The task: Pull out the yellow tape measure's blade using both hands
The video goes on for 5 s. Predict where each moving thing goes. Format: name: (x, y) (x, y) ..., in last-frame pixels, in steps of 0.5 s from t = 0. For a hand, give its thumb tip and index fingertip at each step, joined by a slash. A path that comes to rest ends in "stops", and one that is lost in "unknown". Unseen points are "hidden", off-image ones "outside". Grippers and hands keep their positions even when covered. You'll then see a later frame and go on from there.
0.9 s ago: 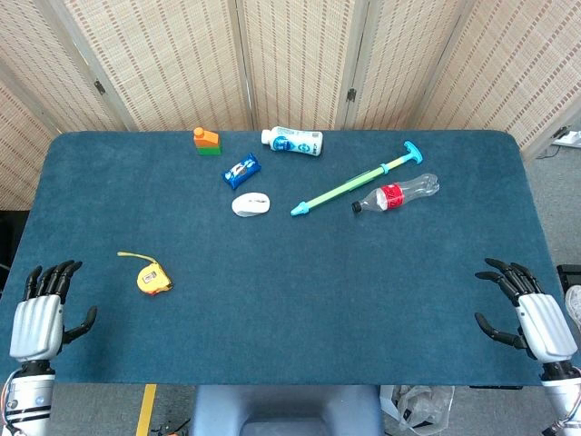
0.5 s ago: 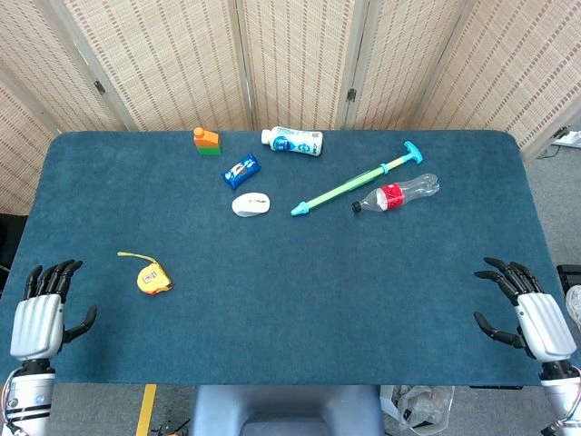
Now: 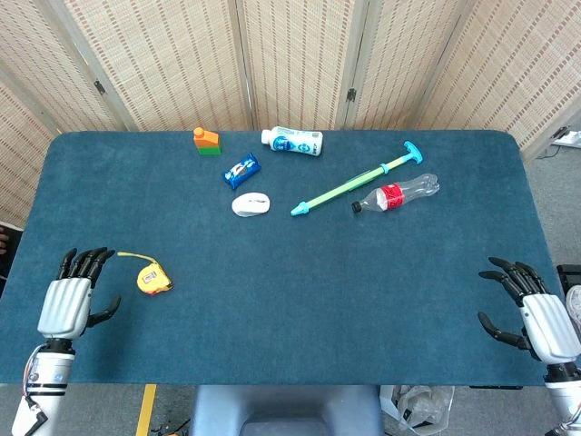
yellow tape measure: (153, 279) (153, 279) (153, 279) (154, 281) (154, 284) (152, 286) (152, 285) (152, 285) (154, 280) (169, 276) (189, 267)
left robot hand: (119, 297)/(113, 252) (156, 307)/(161, 258) (162, 305)/(169, 257) (157, 301)/(166, 257) (153, 301)/(163, 268) (148, 302)/(157, 269) (148, 302)/(154, 268) (146, 301)/(151, 269) (149, 295)/(151, 264) (164, 292)/(167, 260) (184, 284)/(188, 251)
right robot hand: (479, 313)/(479, 273) (480, 313)/(480, 273) (480, 312)/(481, 273) (481, 314)/(481, 274) (480, 314)/(479, 275) (477, 314)/(477, 275) (479, 314)/(479, 275) (479, 314)/(478, 275) (476, 314)/(475, 275) (451, 302)/(447, 263) (387, 285)/(375, 246)

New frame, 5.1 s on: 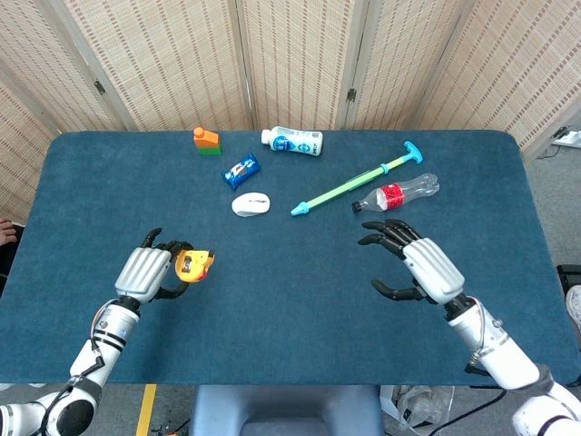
yellow tape measure: (193, 265) (222, 260) (234, 264) (239, 268) (240, 269) (239, 268) (239, 268) (239, 268) (236, 266) (222, 264) (207, 264)
left robot hand: (188, 282)/(192, 249) (214, 278)/(221, 243) (225, 282)/(233, 245) (230, 286)/(239, 249) (231, 286)/(240, 250) (230, 285)/(239, 249) (230, 285)/(239, 249) (230, 285)/(239, 249) (227, 284)/(236, 248) (213, 282)/(221, 247) (198, 281)/(205, 247)
right robot hand: (372, 282)/(359, 243) (314, 275)/(302, 253) (281, 269)/(270, 249) (266, 267)/(256, 248) (261, 269)/(254, 254) (263, 267)/(260, 258) (264, 266)/(264, 260) (263, 265)/(264, 261) (266, 264)/(269, 260) (289, 262)/(291, 257) (322, 262)/(326, 257)

